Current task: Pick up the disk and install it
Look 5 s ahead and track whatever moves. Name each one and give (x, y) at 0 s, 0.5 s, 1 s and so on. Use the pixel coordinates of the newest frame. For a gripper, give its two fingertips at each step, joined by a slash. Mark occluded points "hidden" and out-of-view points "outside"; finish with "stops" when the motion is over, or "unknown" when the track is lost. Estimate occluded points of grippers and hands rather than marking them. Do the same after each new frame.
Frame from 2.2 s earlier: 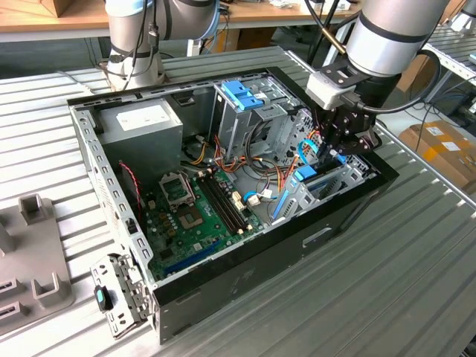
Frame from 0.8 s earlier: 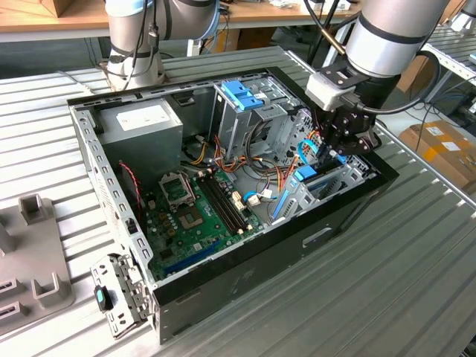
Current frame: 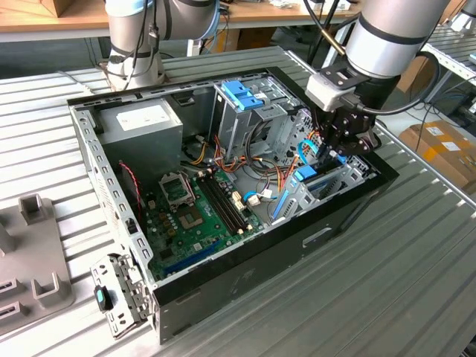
gripper: (325, 155)/(327, 157) (324, 156)/(326, 158) (323, 157)/(326, 160) (323, 158)/(325, 160) (321, 155)/(328, 162) (318, 152)/(331, 165) (319, 151)/(331, 164) (321, 147)/(334, 160) (322, 145)/(335, 158) (322, 145)/(335, 158) (317, 147)/(330, 160)

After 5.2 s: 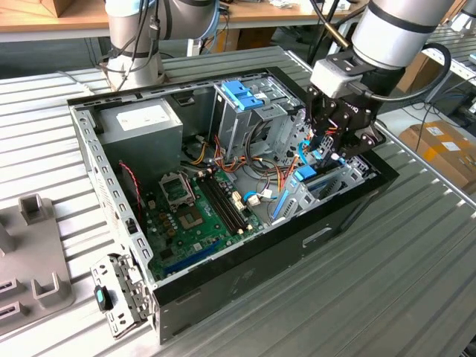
gripper: (315, 148)/(328, 161) (315, 149)/(328, 162) (317, 148)/(330, 161) (319, 147)/(332, 160) (324, 145)/(336, 158) (325, 145)/(338, 157) stops

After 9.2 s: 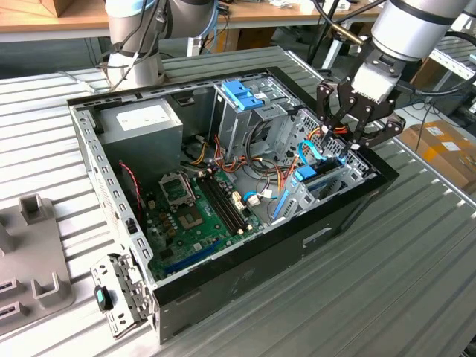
gripper: (327, 141)/(344, 151) (327, 140)/(344, 150) (327, 140)/(344, 149) (327, 139)/(344, 148) (327, 140)/(345, 147) (327, 140)/(345, 147) (327, 140)/(345, 147) (327, 139)/(345, 146) (328, 137)/(345, 144) (329, 135)/(347, 142) (331, 133)/(349, 139)

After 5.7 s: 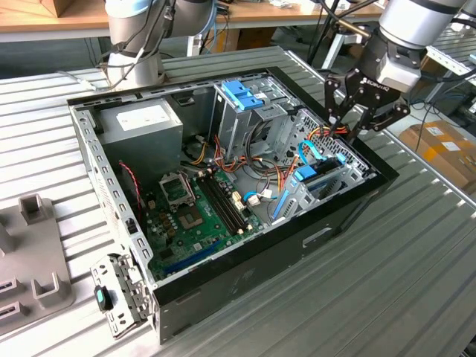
gripper: (333, 131)/(350, 138) (334, 130)/(351, 137) (336, 129)/(353, 135) (342, 126)/(358, 132) stops

